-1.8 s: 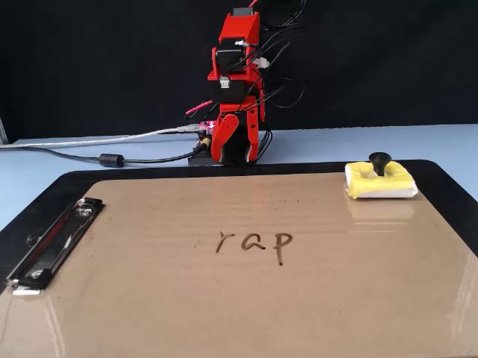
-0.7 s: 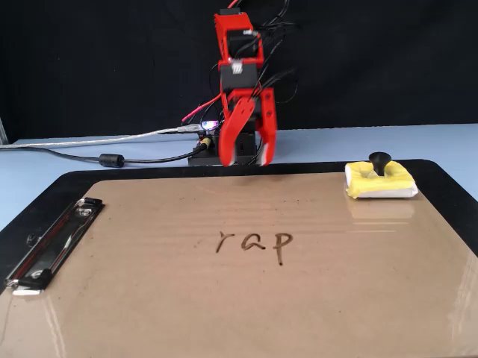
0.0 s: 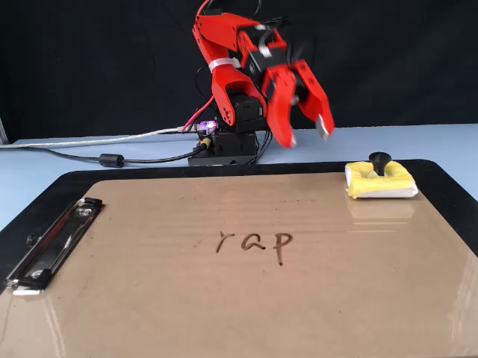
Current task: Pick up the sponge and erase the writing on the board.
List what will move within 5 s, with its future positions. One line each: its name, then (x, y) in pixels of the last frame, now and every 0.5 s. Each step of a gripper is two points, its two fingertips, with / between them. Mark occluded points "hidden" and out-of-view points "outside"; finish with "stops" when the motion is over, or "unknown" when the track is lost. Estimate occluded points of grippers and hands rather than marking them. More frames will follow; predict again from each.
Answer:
yellow and white sponge with black knob: (381, 179) (381, 179) (382, 180) (382, 180) (382, 179) (382, 179) (381, 180) (373, 181) (361, 181) (336, 184) (289, 197)
red robot gripper: (292, 147)/(326, 139) (353, 145)/(380, 134) (358, 159)/(379, 148) (390, 162)/(409, 151) (394, 167)/(408, 159) (397, 172)/(407, 166) (398, 176)/(406, 171) (388, 177)/(394, 173) (370, 177)/(376, 174) (344, 183)/(353, 181) (288, 198)/(300, 198)

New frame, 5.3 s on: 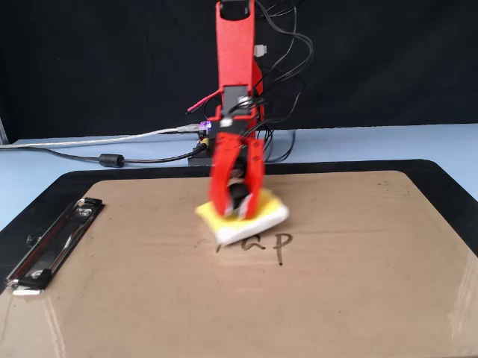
yellow and white sponge with black knob: (242, 213) (225, 227) (227, 219) (223, 238) (229, 243) (251, 226) (268, 222) (276, 244) (273, 249) (264, 242) (190, 241)
red robot gripper: (227, 215)/(242, 217) (209, 228)/(223, 231) (213, 221)/(228, 225) (208, 240)/(224, 244) (215, 246)/(232, 249) (243, 229)/(258, 230) (262, 225)/(277, 224) (271, 248)/(285, 247) (266, 253)/(281, 252) (252, 244)/(269, 242) (172, 245)/(187, 248)

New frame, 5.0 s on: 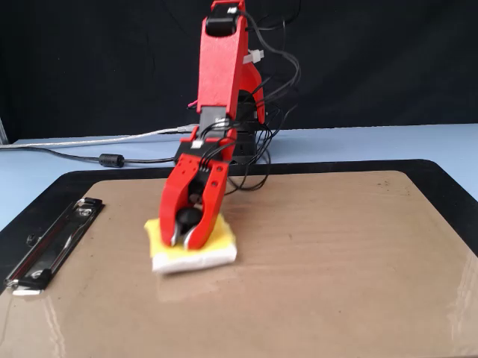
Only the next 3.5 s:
yellow and white sponge with black knob: (190, 241) (190, 237) (232, 237) (319, 205) (374, 178) (375, 175) (369, 175) (368, 175)
red robot gripper: (172, 245)/(187, 248) (172, 240)/(186, 243) (220, 240)/(236, 241) (322, 209)/(335, 205) (390, 183)/(397, 176) (396, 178)/(406, 169) (393, 175)/(410, 163) (292, 141)/(322, 137)

